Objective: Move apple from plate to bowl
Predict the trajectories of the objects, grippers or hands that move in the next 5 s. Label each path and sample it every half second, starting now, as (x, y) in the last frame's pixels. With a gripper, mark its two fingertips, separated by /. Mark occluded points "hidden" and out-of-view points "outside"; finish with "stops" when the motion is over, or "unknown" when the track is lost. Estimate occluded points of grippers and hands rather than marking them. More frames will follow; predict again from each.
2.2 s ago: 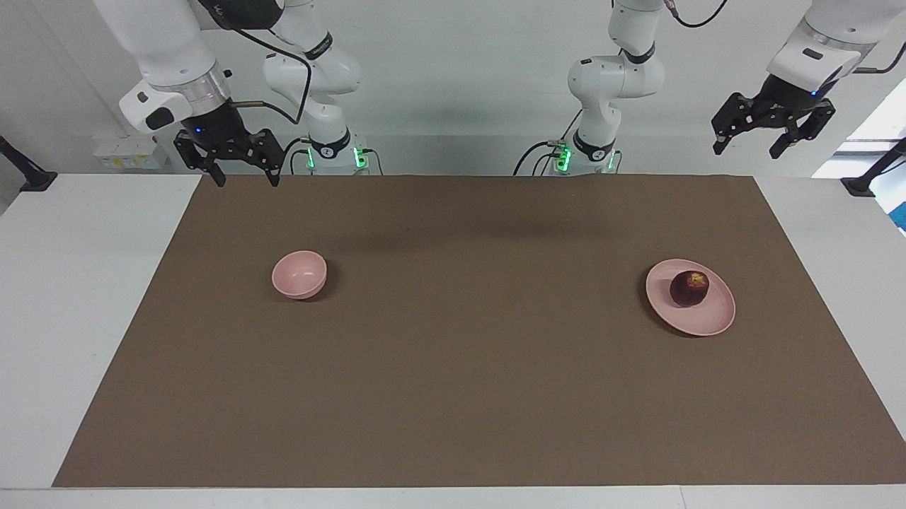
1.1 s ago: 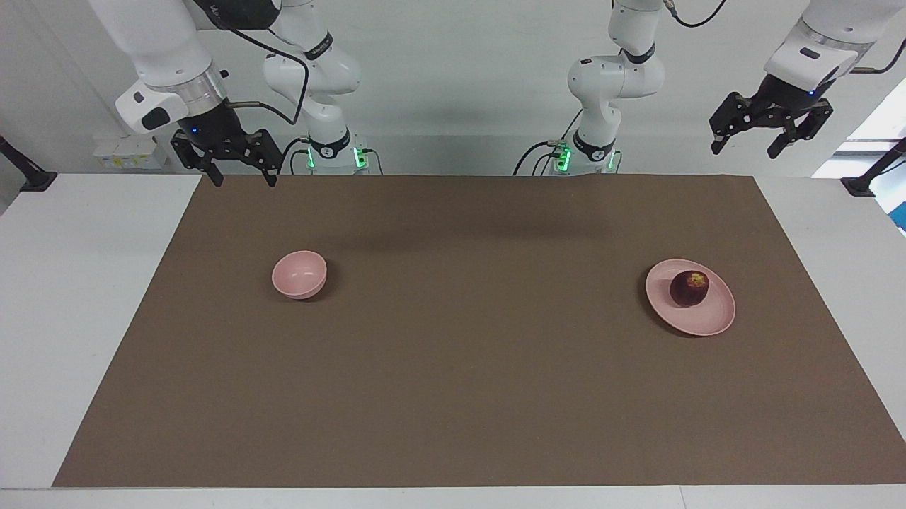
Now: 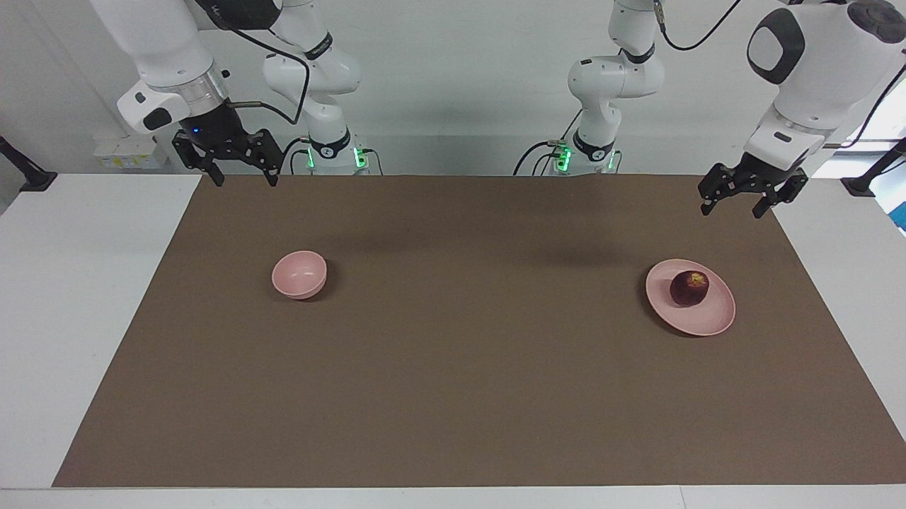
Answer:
dark red apple: (689, 287) (689, 287) (689, 287) (690, 288) (692, 288) (661, 270) (603, 249) (545, 227) (518, 202) (501, 195) (495, 195)
robot's left gripper: (707, 212)/(755, 214) (697, 249)/(742, 252) (676, 287)/(716, 290) (677, 293)/(709, 295) (679, 294)/(707, 296) (659, 275)/(685, 279) (590, 249)/(610, 258) (542, 225)/(555, 239) (509, 194)/(519, 210) (497, 191)/(508, 207) (490, 191)/(501, 207)
robot's right gripper: (223, 182)/(273, 182) (224, 182)/(274, 182) (223, 181)/(273, 182) (223, 181)/(273, 182) (223, 181)/(273, 182) (223, 181)/(273, 182) (228, 181)/(278, 181) (293, 187)/(336, 186) (382, 194)/(410, 208) (438, 188)/(451, 217) (466, 183)/(477, 213)

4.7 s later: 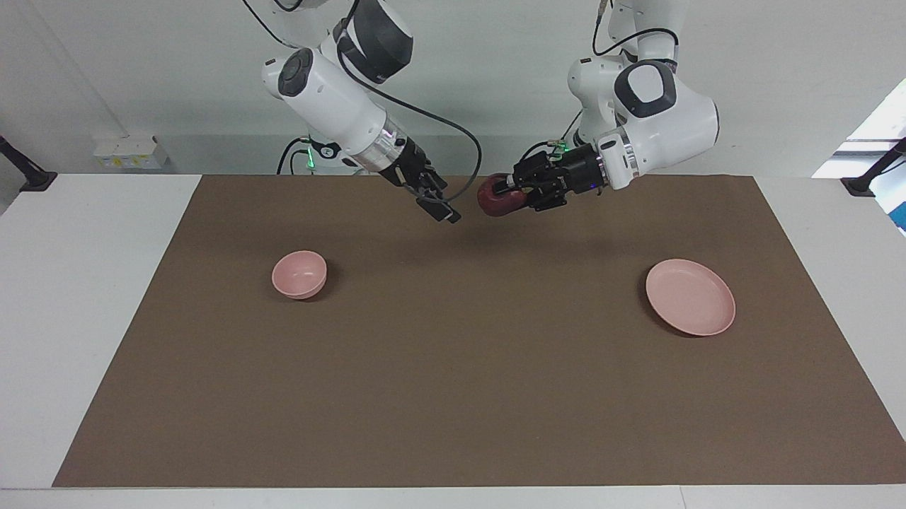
dark red apple: (498, 195) (493, 195) (497, 195) (497, 195) (486, 197) (439, 201) (403, 206) (339, 227) (297, 259) (297, 273) (299, 276)
robot's left gripper: (491, 191)/(502, 207) (490, 191)/(501, 207) (489, 192)/(500, 207) (490, 187)/(505, 208) (497, 192)/(519, 214) (525, 207)/(552, 226) (581, 236)/(621, 247) (613, 247)/(658, 256) (651, 228)/(700, 235) (696, 189)/(747, 196) (704, 173)/(757, 179)
robot's right gripper: (455, 186)/(467, 216) (479, 182)/(489, 211) (488, 186)/(496, 210) (489, 188)/(496, 210) (483, 189)/(491, 212) (430, 191)/(442, 213) (375, 203)/(392, 220) (301, 233)/(329, 240) (283, 260)/(309, 266) (286, 272)/(311, 277) (274, 268)/(309, 275)

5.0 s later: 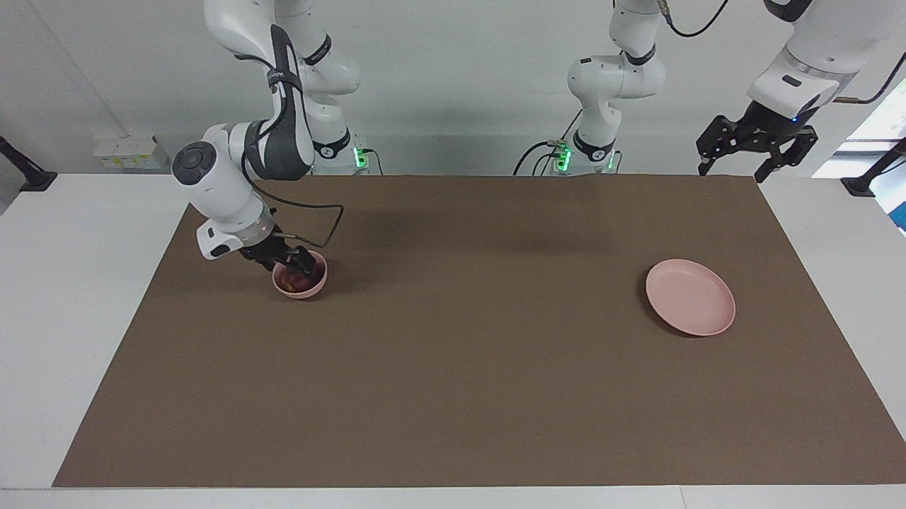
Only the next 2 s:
robot's right gripper: (273, 268)/(309, 275) (240, 263)/(284, 266) (219, 234)/(268, 236) (210, 190)/(257, 196) (210, 189)/(259, 193)

